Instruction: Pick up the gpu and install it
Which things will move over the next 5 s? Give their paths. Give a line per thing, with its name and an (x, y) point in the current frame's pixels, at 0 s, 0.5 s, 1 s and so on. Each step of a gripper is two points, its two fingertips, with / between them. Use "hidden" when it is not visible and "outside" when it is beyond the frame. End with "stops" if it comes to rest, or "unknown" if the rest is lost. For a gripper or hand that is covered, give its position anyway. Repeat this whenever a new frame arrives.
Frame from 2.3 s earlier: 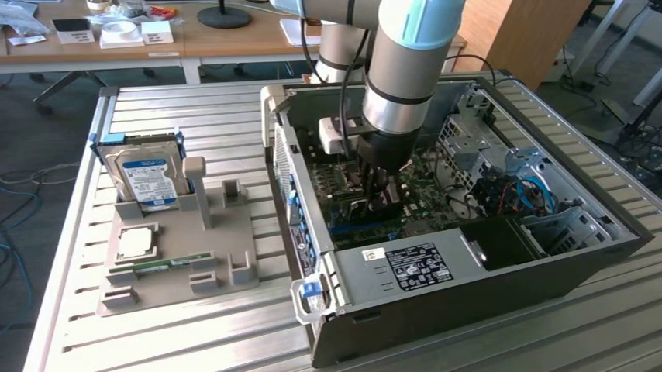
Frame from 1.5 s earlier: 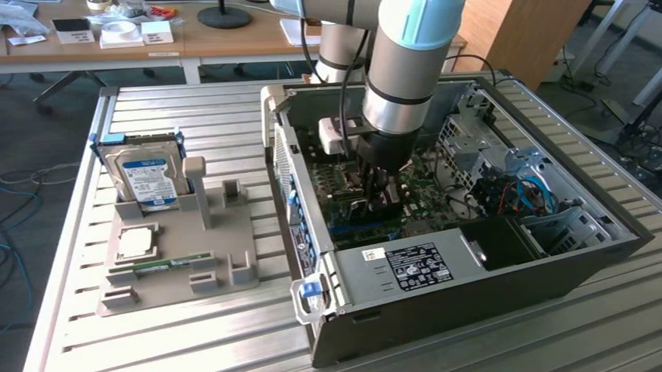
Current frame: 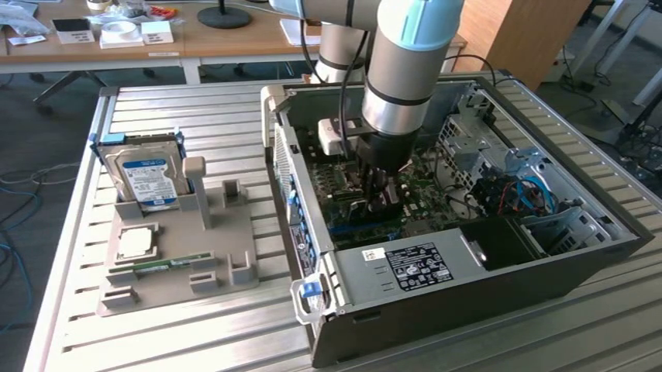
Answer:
gripper: (367, 208)/(370, 216) (367, 208)/(370, 216) (366, 208)/(370, 216) (366, 208)/(370, 216) (366, 208)/(370, 216) (365, 205)/(371, 219) (365, 204)/(371, 219) (367, 198)/(373, 213) (369, 188)/(376, 203) (372, 179)/(379, 194) (373, 173)/(380, 188)

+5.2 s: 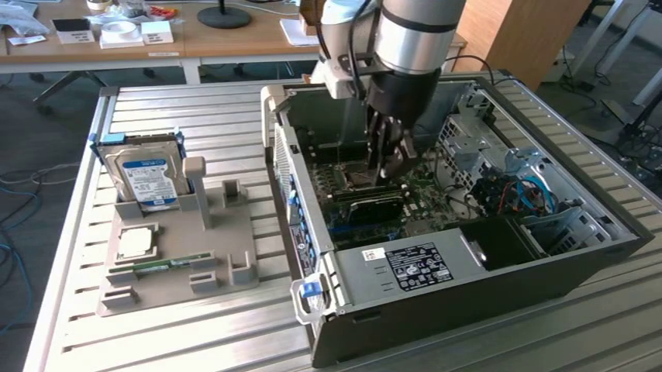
gripper: (374, 170)/(381, 185) (376, 164)/(383, 179) (376, 161)/(384, 177) (376, 161)/(384, 177) (376, 161)/(384, 177) (377, 163)/(383, 175) (379, 168)/(380, 170) stops

